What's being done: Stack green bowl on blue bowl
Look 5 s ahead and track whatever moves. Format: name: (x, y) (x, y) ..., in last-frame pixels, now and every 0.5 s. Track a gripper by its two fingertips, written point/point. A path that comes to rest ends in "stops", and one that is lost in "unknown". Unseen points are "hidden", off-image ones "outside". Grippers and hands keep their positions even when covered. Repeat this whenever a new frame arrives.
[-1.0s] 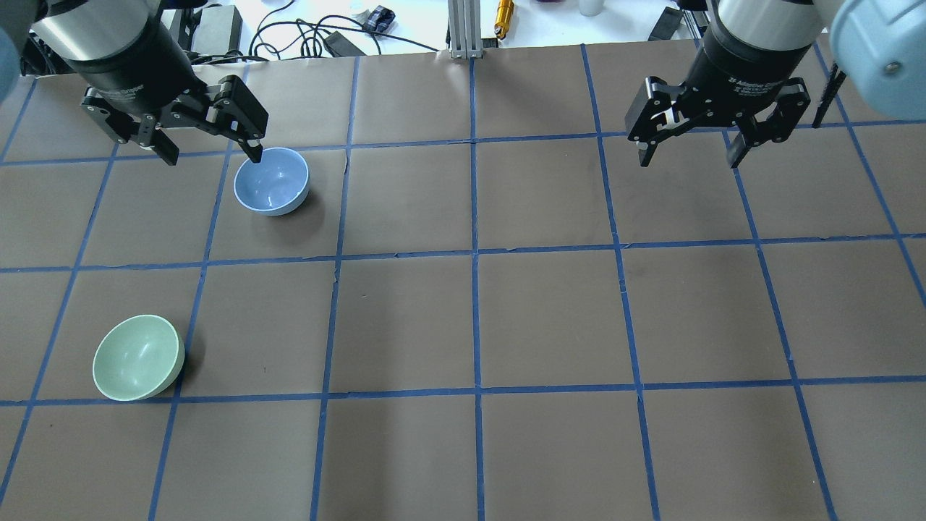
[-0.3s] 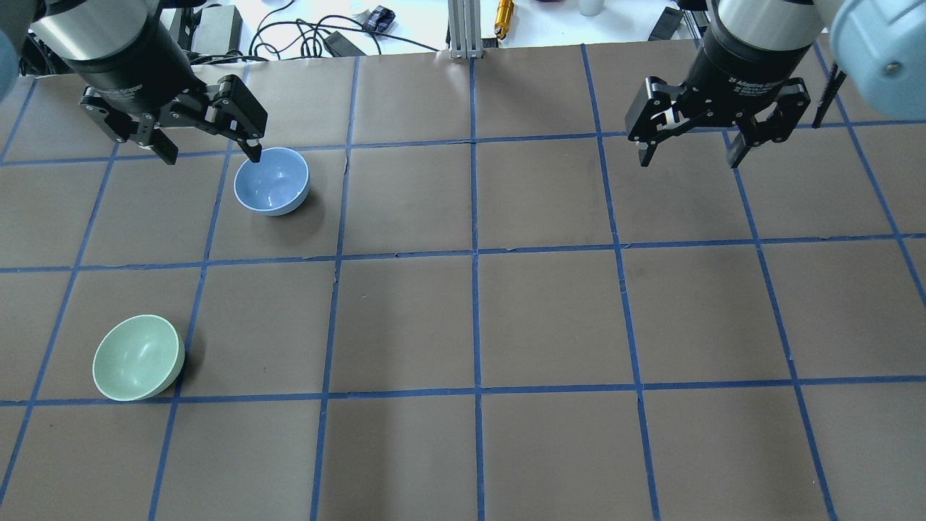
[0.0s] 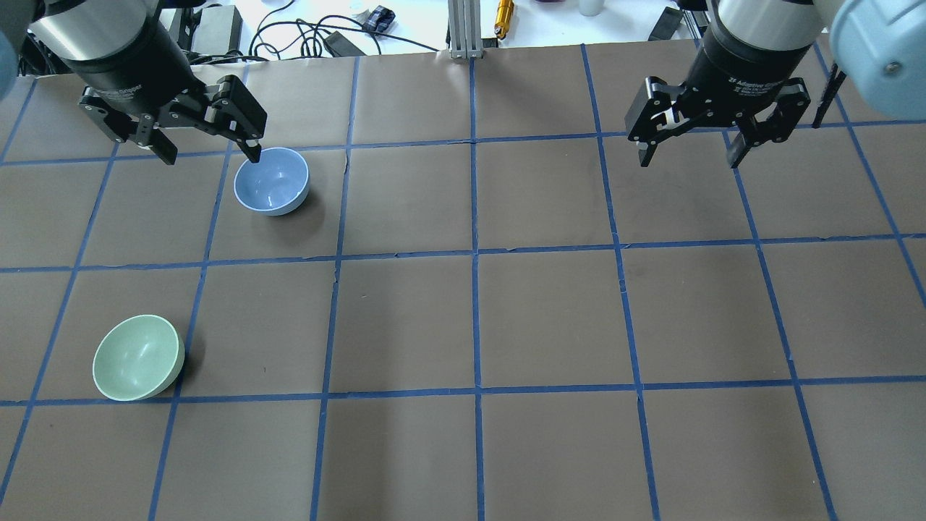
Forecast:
green bowl: (139, 357) (139, 357) (139, 357) (139, 357) (139, 357) (140, 359) (142, 363) (135, 303) (182, 224) (239, 171) (249, 163)
robot's left gripper: (179, 159)/(256, 157) (141, 174)/(215, 174) (81, 237)/(142, 239) (67, 305)/(118, 310) (77, 340)/(123, 344) (100, 360)/(125, 362) (110, 359)/(112, 359) (100, 311)/(102, 311) (153, 231)/(155, 230) (205, 184)/(207, 184) (223, 175)/(225, 174)

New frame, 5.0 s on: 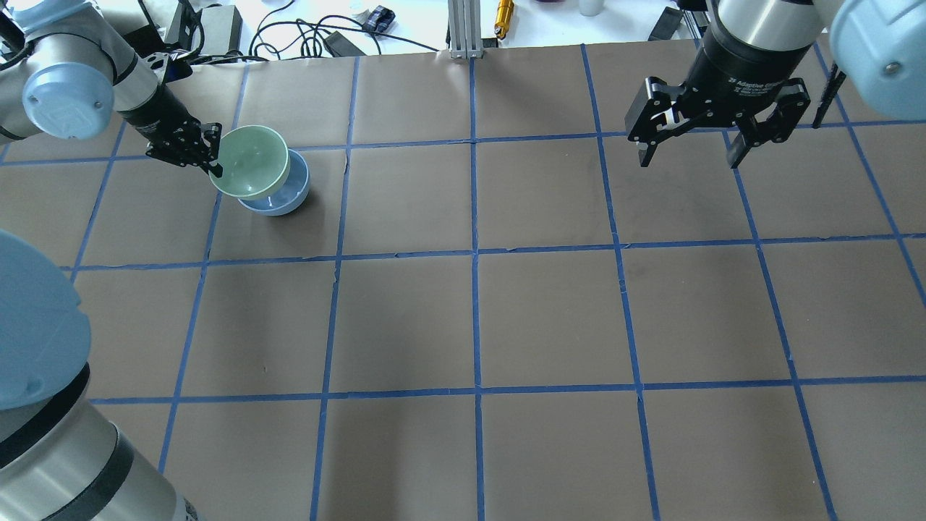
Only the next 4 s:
green bowl: (250, 162) (259, 169) (266, 175) stops
robot's left gripper: (224, 175)/(226, 174) (231, 177)/(234, 176) (212, 169)/(249, 159) (214, 146)/(269, 140) (217, 144)/(287, 139) (208, 160)/(282, 156) stops

